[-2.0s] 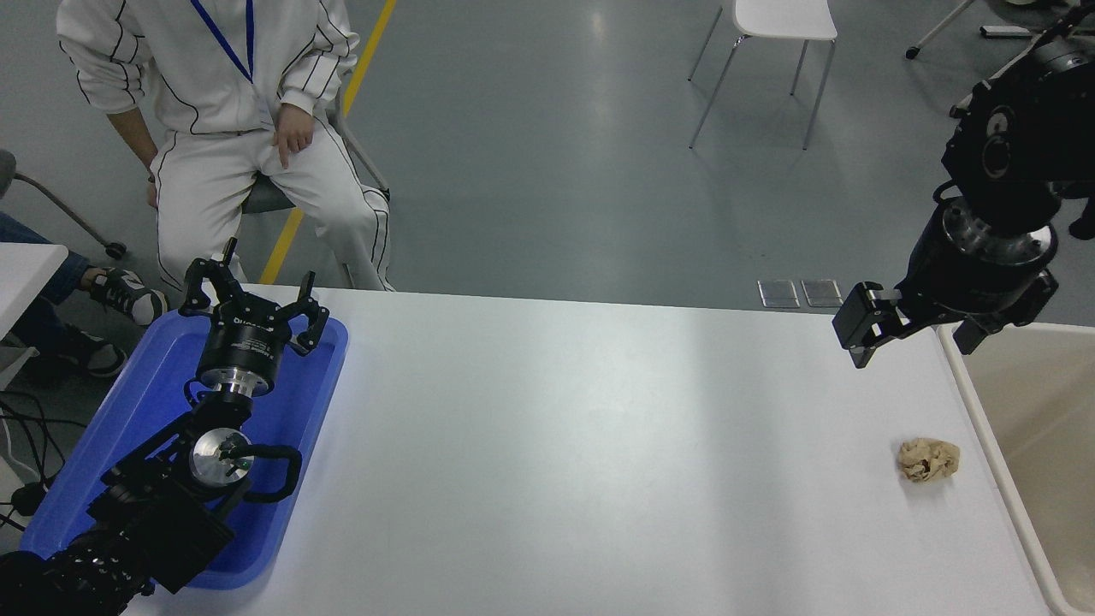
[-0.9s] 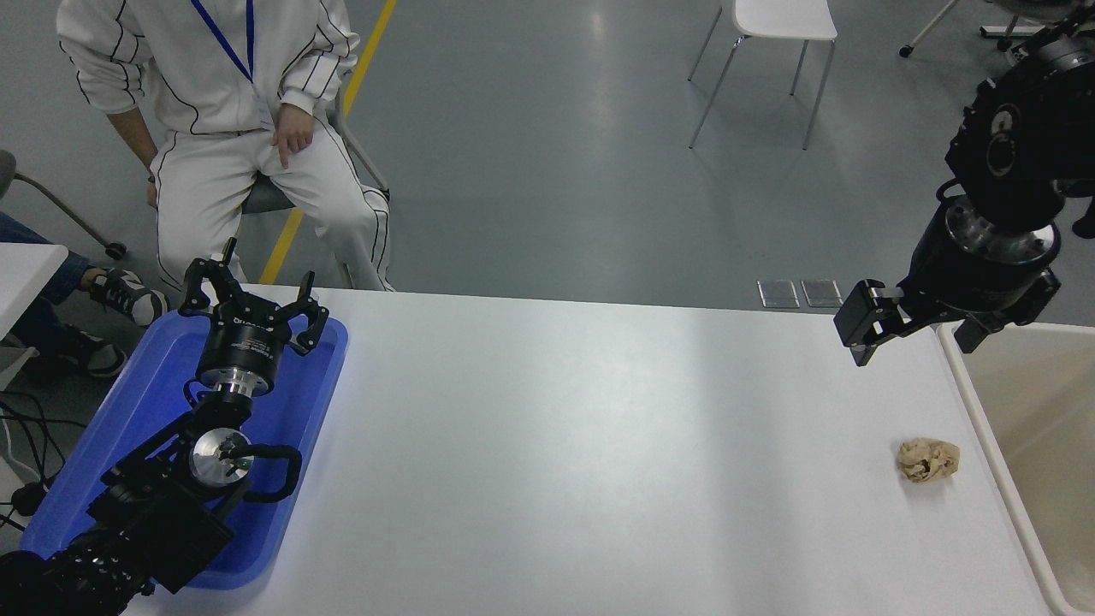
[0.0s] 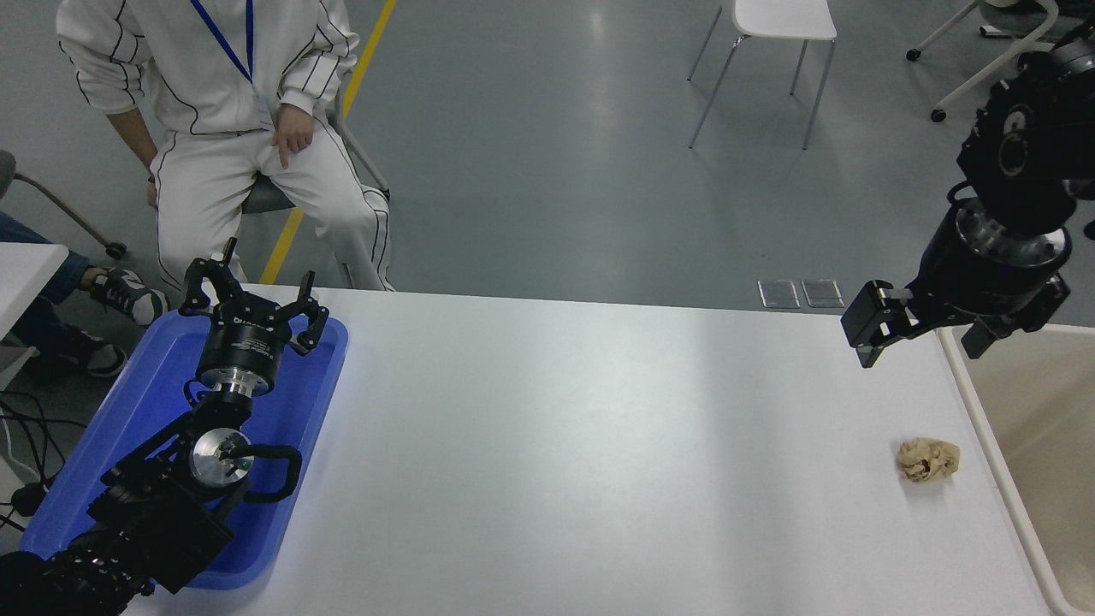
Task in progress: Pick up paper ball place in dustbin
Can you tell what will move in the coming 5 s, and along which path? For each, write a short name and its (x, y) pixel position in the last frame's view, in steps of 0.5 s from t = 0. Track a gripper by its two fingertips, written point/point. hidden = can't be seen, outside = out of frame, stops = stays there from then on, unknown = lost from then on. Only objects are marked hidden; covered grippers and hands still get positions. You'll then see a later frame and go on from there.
robot's right gripper: (870, 356)/(968, 348) (883, 353)/(983, 350) (916, 368)/(1017, 375) (937, 399)/(1029, 405) (928, 438)/(1011, 443) (903, 434)/(980, 446) (907, 438)/(982, 451) (902, 442)/(976, 456) (900, 443)/(964, 456) (926, 456)/(926, 456) (923, 455)/(923, 455)

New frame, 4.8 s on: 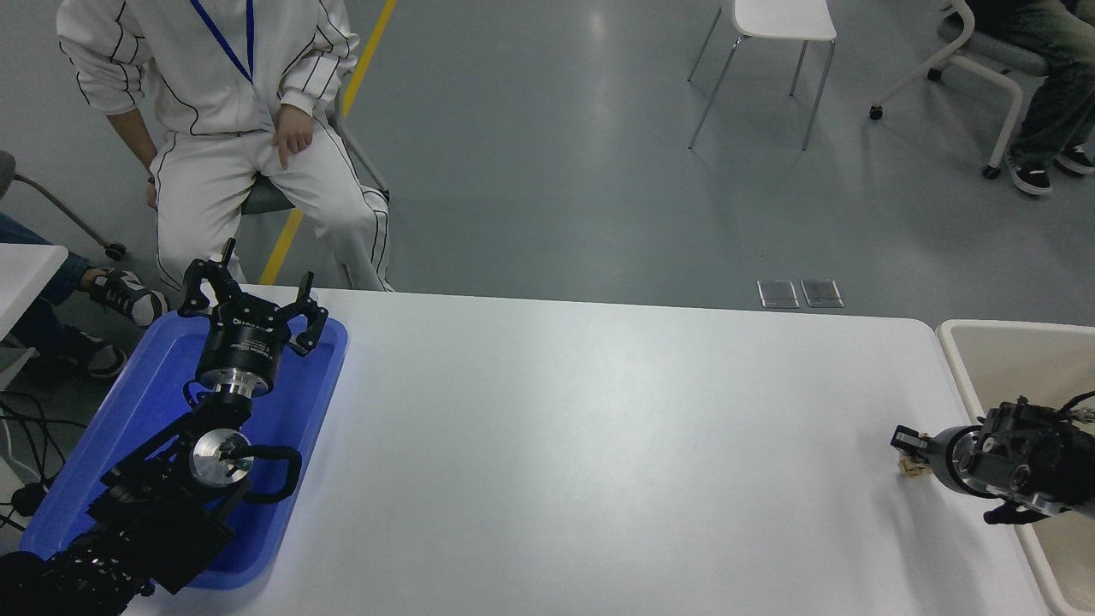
crumpled brown paper ball: (924, 457) (942, 457) (964, 436) (996, 383) (1026, 346) hidden hidden hidden hidden hidden hidden
robot's right gripper: (924, 458)/(924, 458) (947, 450)/(947, 450) (957, 441)/(957, 441) (1004, 385)/(1004, 385) (1034, 337)/(1034, 337) outside outside outside outside outside outside

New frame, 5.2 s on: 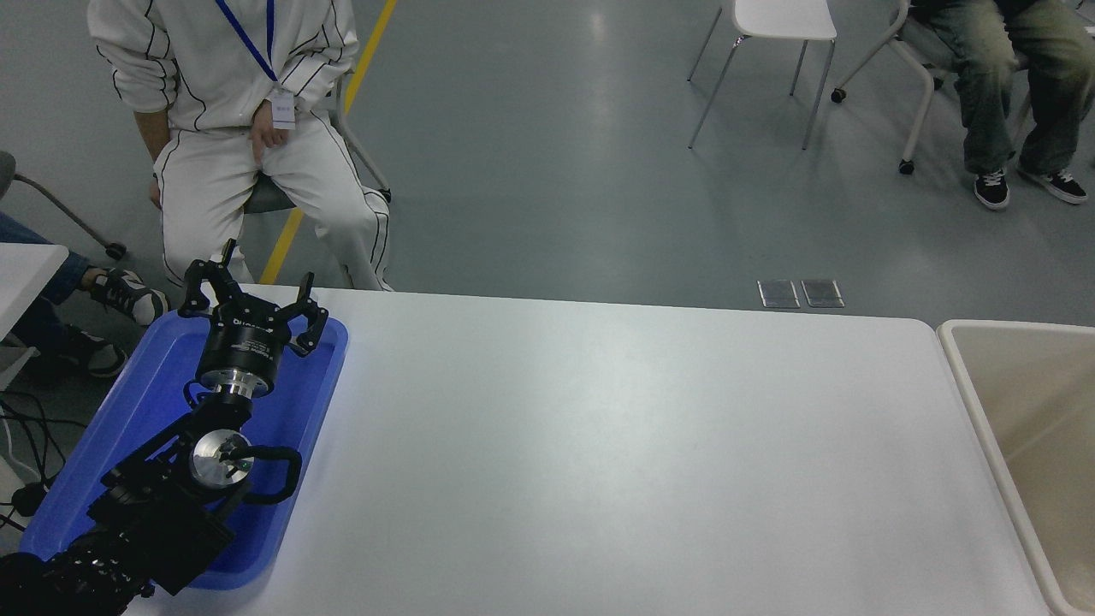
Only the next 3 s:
robot's right gripper: outside outside outside outside (1070, 356)/(1070, 424) (973, 304)/(938, 363) (917, 272)/(858, 315)

